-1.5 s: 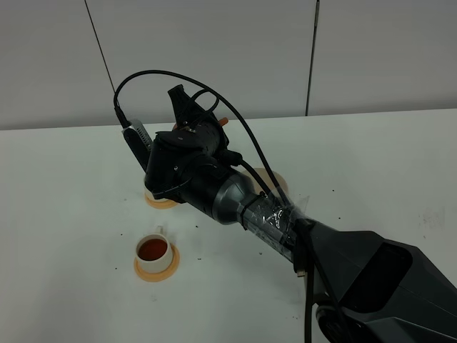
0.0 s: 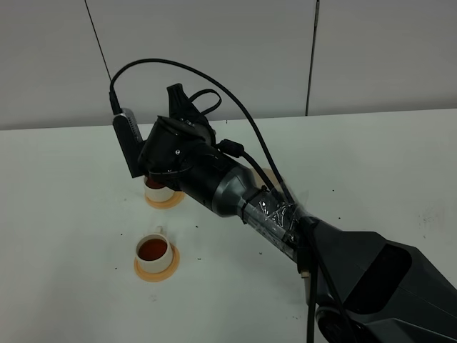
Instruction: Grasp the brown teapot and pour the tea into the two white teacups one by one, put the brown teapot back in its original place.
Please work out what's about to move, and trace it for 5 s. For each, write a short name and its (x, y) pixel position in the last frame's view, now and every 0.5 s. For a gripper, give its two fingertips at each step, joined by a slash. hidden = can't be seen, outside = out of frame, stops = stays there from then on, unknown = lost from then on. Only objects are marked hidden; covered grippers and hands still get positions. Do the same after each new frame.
brown teapot: hidden hidden hidden (186, 154) (182, 146) (185, 154) (191, 166) (195, 176) (195, 177) (226, 139) (240, 131)
black robot gripper: (200, 146)/(208, 136) (204, 161)/(212, 148) (209, 177)/(216, 159) (211, 188)/(218, 168) (204, 183)/(214, 163) (205, 189)/(217, 168) (207, 198)/(221, 178) (209, 205)/(225, 185) (210, 207)/(226, 186) (240, 169)/(256, 149) (253, 160)/(270, 141)

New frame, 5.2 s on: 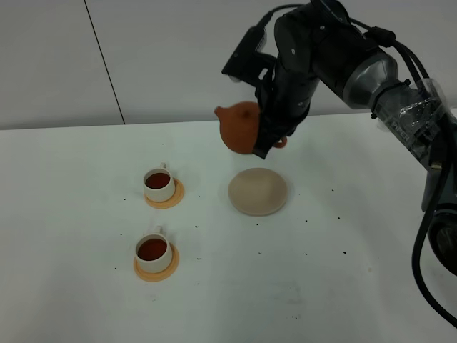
brown teapot: (247, 128) (254, 140) (260, 152) (264, 162) (263, 169) (261, 175) (261, 178) (260, 181) (259, 184) stops
black robot gripper: (259, 156)/(276, 139) (268, 165)/(283, 148) (278, 173)/(291, 158) (283, 182)/(295, 166) (282, 190)/(294, 174) (281, 198)/(294, 181) (281, 202)/(293, 184) (281, 204)/(293, 187) (280, 206)/(292, 189) stops

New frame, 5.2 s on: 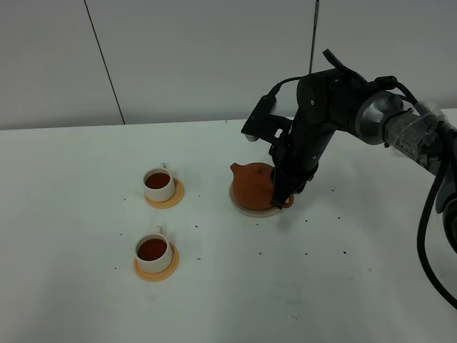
black robot gripper: (276, 207)/(295, 191) (284, 188)/(303, 173) (297, 151)/(314, 136) (310, 113)/(324, 99) (317, 94)/(330, 80) outside outside outside outside outside outside

